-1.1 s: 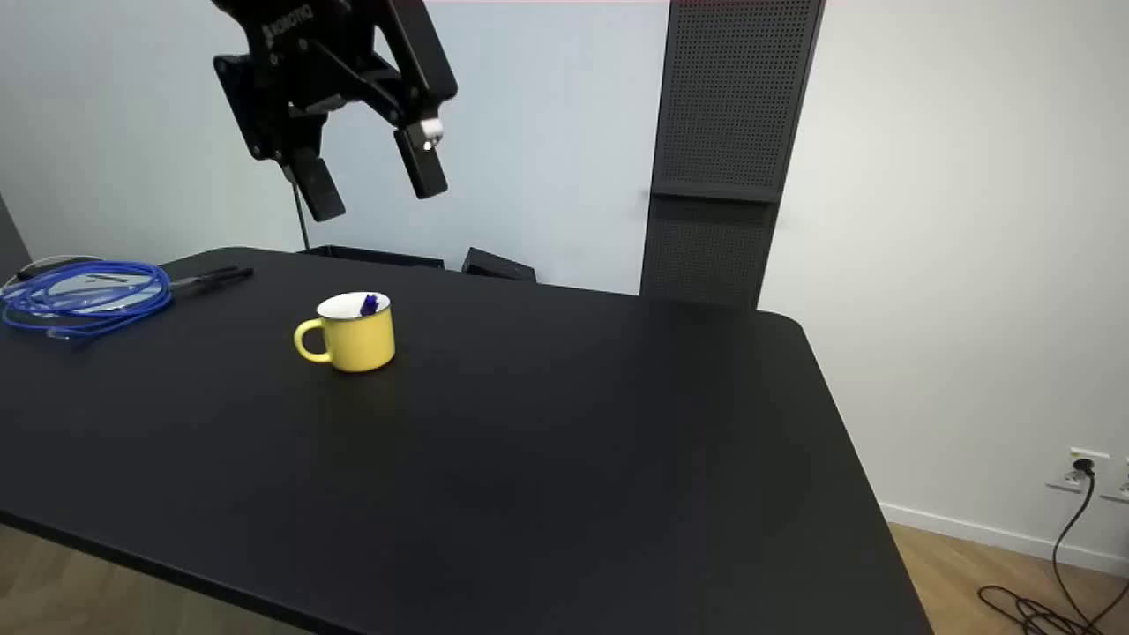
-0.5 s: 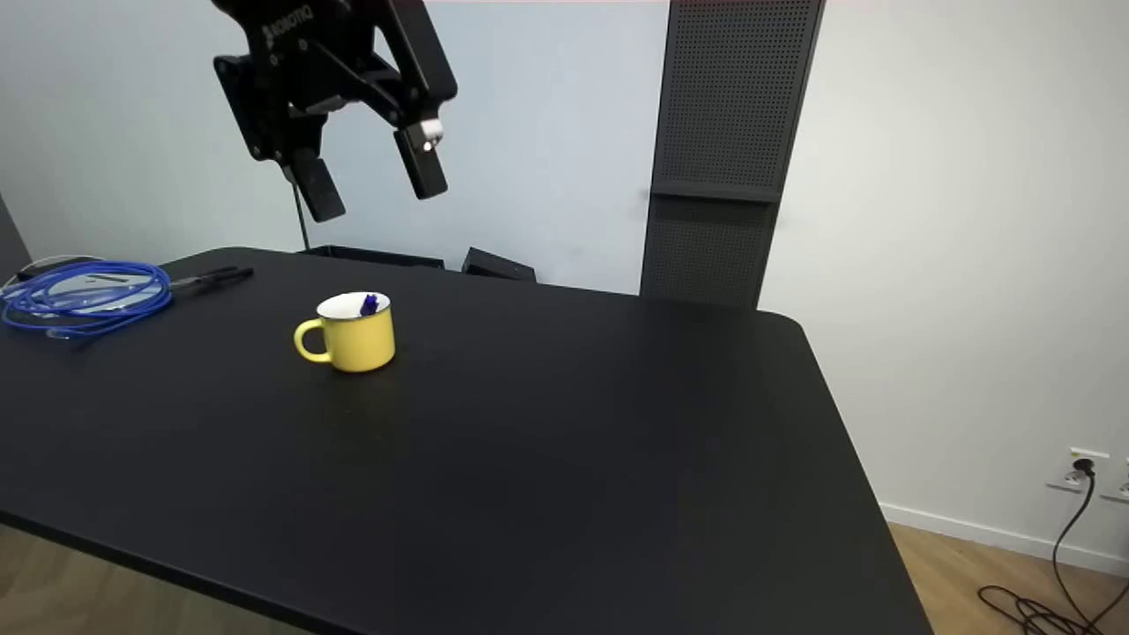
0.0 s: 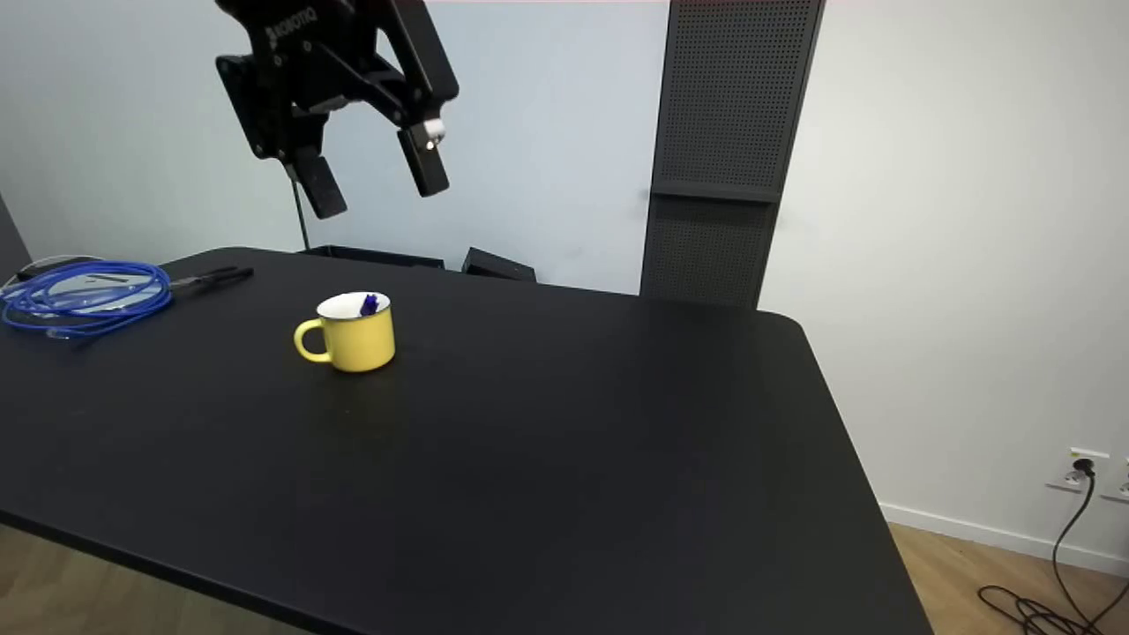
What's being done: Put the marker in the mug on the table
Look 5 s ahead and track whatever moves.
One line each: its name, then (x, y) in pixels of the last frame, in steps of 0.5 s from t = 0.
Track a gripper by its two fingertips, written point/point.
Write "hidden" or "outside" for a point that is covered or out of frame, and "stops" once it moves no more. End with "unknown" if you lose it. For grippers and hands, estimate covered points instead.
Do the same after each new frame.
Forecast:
gripper: (432, 191)/(338, 212) (394, 189)/(301, 205) (361, 213)/(270, 219) (380, 217)/(293, 224) (413, 240)/(334, 248) (399, 274)/(324, 284) (396, 289)/(329, 298) (380, 300)/(351, 303) (363, 302)/(362, 302) (378, 301)/(354, 302) (393, 287)/(332, 290)

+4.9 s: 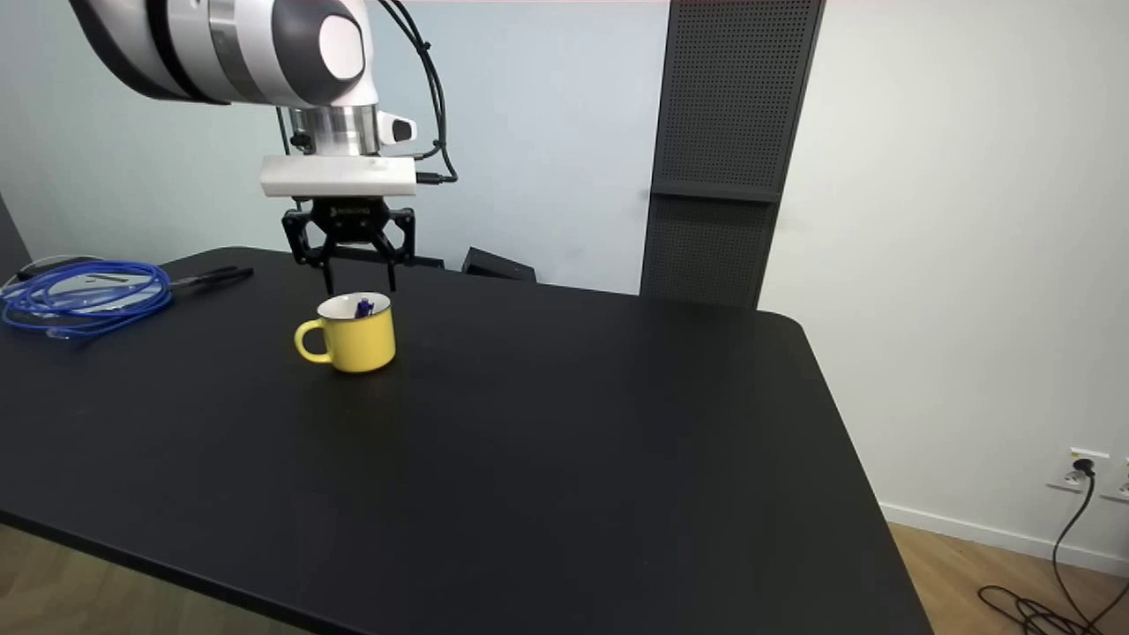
white marker with blue cap: (358, 328) (358, 328) (357, 328) (357, 328) (355, 325) (352, 289) (365, 225) (410, 207) (432, 257) (432, 318) (432, 367)
gripper: (390, 289)/(336, 292) (398, 288)/(325, 290) (393, 298)/(328, 301) (374, 308)/(348, 309) (369, 309)/(351, 310) (359, 275)/(341, 276) (372, 193)/(353, 195) (423, 183)/(404, 186) (440, 244)/(422, 246) (435, 294)/(418, 295) (447, 310)/(405, 312)

